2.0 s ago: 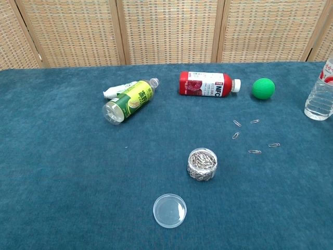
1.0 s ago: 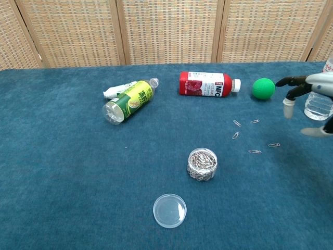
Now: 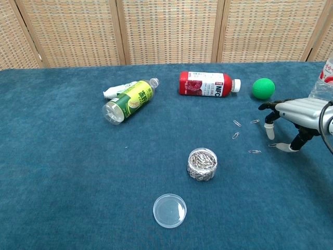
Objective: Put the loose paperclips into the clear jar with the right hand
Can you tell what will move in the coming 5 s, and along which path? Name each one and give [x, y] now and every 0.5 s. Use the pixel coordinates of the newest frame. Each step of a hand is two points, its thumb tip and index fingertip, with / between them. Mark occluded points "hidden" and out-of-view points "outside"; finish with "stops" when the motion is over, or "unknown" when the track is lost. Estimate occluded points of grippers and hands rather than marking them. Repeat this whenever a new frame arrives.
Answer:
silver paperclip: [274, 145] [274, 145] [274, 145] [276, 145] [279, 141] [266, 134] [237, 133] [211, 148] [206, 156] [206, 160] [207, 160]
right robot hand: [276, 145]/[272, 139] [271, 147]/[267, 141] [271, 147]/[268, 143] [273, 147]/[271, 144] [275, 144]/[275, 141] [262, 136]/[263, 134] [232, 136]/[233, 134] [208, 150]/[209, 148] [205, 158]/[204, 154] [210, 164]/[204, 153] [236, 139]/[232, 129]

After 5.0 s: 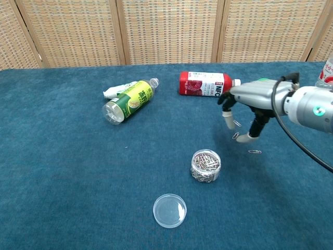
silver paperclip: [254, 152] [254, 152] [254, 152] [254, 151] [255, 151] [262, 150] [263, 149] [253, 144] [225, 134] [207, 152] [207, 156]
silver paperclip: [237, 123] [237, 123] [237, 123] [237, 123] [238, 123] [245, 123] [246, 123] [246, 123] hidden hidden hidden
right robot hand: [236, 139]/[232, 129] [251, 151]/[248, 143] [250, 154]/[247, 147] [251, 153]/[249, 146] [252, 153]/[250, 147] [258, 152]/[260, 149] [259, 152]/[263, 149] [250, 147]/[253, 144] [222, 137]/[225, 133] [204, 155]/[207, 152] [204, 159]/[207, 156]

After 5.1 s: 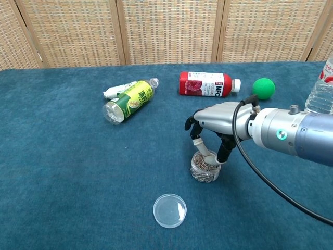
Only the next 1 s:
right robot hand: [204, 159]/[207, 156] [206, 160]/[202, 154] [216, 137]/[212, 128]

